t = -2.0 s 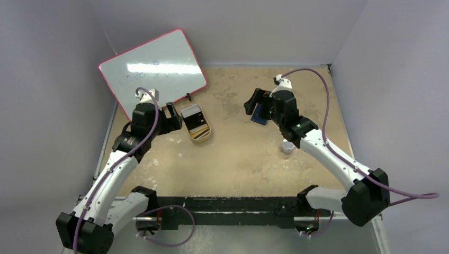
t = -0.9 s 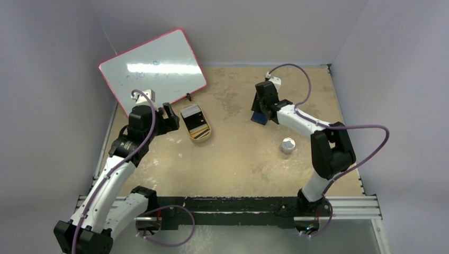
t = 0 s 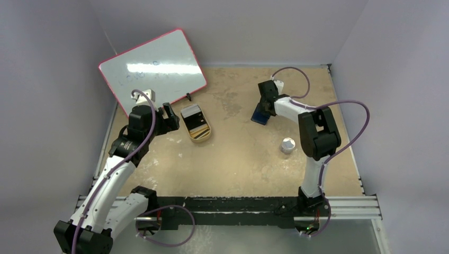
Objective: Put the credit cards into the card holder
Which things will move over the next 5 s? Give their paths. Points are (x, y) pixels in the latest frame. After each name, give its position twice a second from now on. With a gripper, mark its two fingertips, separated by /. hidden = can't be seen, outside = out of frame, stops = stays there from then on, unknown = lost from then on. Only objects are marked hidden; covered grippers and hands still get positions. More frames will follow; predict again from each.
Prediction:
blue card holder: (261, 114) (261, 114) (261, 114) (262, 116) (249, 124) (230, 127) (218, 129) (217, 133) (210, 139) (214, 139) (215, 137)
robot's left gripper: (159, 122)/(178, 118) (159, 122)/(178, 118) (159, 122)/(178, 118) (159, 123)/(178, 119) (167, 126)/(184, 122) (194, 126)/(204, 121) (205, 125)/(212, 119) (212, 127)/(214, 127) (206, 134)/(208, 133) (211, 134)/(212, 133) (213, 132)/(215, 131)
robot's right gripper: (263, 110)/(270, 112) (264, 111)/(272, 113) (263, 113)/(270, 114) (266, 114)/(266, 114) (257, 121)/(257, 121) (236, 124)/(236, 124) (224, 124)/(224, 124) (222, 129)/(222, 129) (222, 125)/(222, 125) (218, 135)/(222, 134) (217, 135)/(222, 134)

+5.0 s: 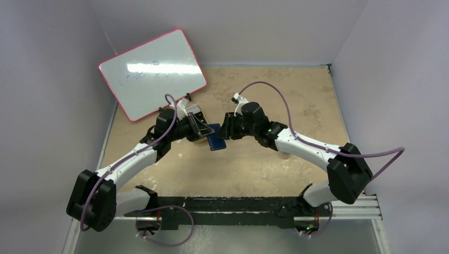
blue card holder: (215, 137) (217, 139) (217, 140) (217, 139) (216, 139) (216, 139) (217, 153) (217, 156) (222, 154) (225, 150) (228, 150)
robot's left gripper: (213, 132)/(214, 131) (213, 134)/(214, 133) (213, 134)/(214, 134) (214, 134)/(215, 133) (213, 134)/(215, 133) (213, 133)/(214, 132) (202, 143)/(210, 139) (199, 143)/(208, 139) (201, 146)/(208, 143) (207, 150)/(213, 146) (213, 149)/(219, 146)
robot's right gripper: (217, 135)/(222, 134) (219, 130)/(224, 129) (216, 133)/(220, 133) (215, 136)/(220, 135) (218, 137)/(220, 137) (227, 139)/(227, 139) (228, 152)/(228, 152) (222, 147)/(222, 147) (235, 143)/(235, 143) (247, 145)/(247, 145) (251, 146)/(251, 146)

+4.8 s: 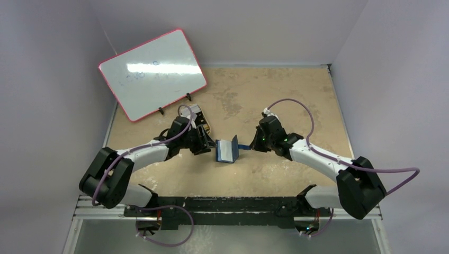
robot's left gripper: (211, 149)/(217, 146) (216, 151)/(221, 147) (217, 151)/(220, 149) (222, 147)/(222, 146) (221, 152)/(221, 152) stops
robot's right gripper: (251, 146)/(251, 146) (252, 147)/(252, 147) (253, 149)/(253, 149) (248, 145)/(254, 146) (225, 143)/(233, 142) (223, 150)/(231, 149) (230, 153)/(237, 153) (239, 152)/(245, 151) (228, 142)/(232, 142) (220, 148)/(224, 147) (225, 152)/(229, 152)

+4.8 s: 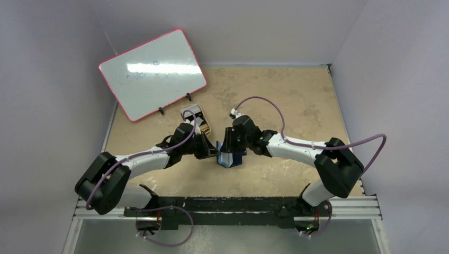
robot's right gripper: (221, 150)/(225, 150) (230, 155)/(234, 155) (233, 156)/(236, 156) (229, 151)/(233, 151) (226, 150)/(230, 149) (226, 152)/(230, 152) (228, 152)/(232, 152) (225, 144)/(232, 143) (222, 150)/(230, 149) (221, 154)/(229, 153) (226, 154)/(234, 154)

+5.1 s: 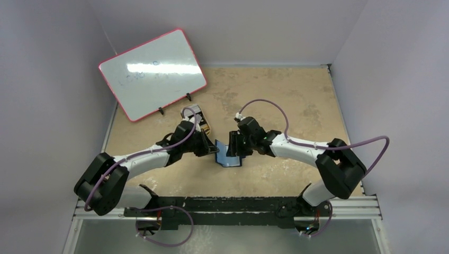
robot's left gripper: (218, 150)/(219, 150) (218, 150)/(219, 150) (219, 149)/(220, 149) (210, 149)/(218, 144) (184, 126)/(196, 121) (180, 110)/(193, 112) (182, 111)/(196, 118) (183, 109)/(195, 117) (189, 110)/(194, 114) stops

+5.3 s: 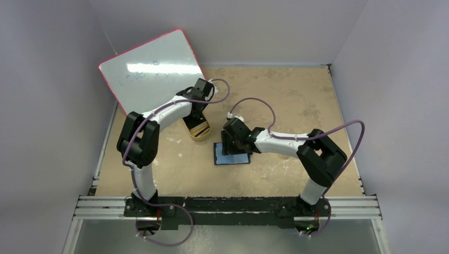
black credit card: hidden hidden (207, 109) (218, 129) (225, 144) (225, 153) (227, 155) (230, 156) (233, 156) (234, 156) (238, 156)
robot's left gripper: (191, 110)/(192, 112) (195, 109)/(196, 110) (205, 106)/(206, 106) (214, 127)/(215, 127) (224, 142)/(224, 142) (221, 151)/(221, 150) (224, 153)/(224, 153) (226, 153)/(226, 152) (229, 154)/(230, 153) (227, 153)/(229, 152) (231, 155)/(232, 155)
robot's right gripper: (223, 153)/(233, 151) (222, 153)/(233, 152) (221, 154)/(231, 153) (230, 152)/(235, 151) (238, 153)/(241, 152) (240, 154)/(243, 154) (241, 154)/(243, 154) (240, 153)/(242, 153) (239, 153)/(242, 153) (242, 153)/(247, 154) (245, 156)/(248, 157)

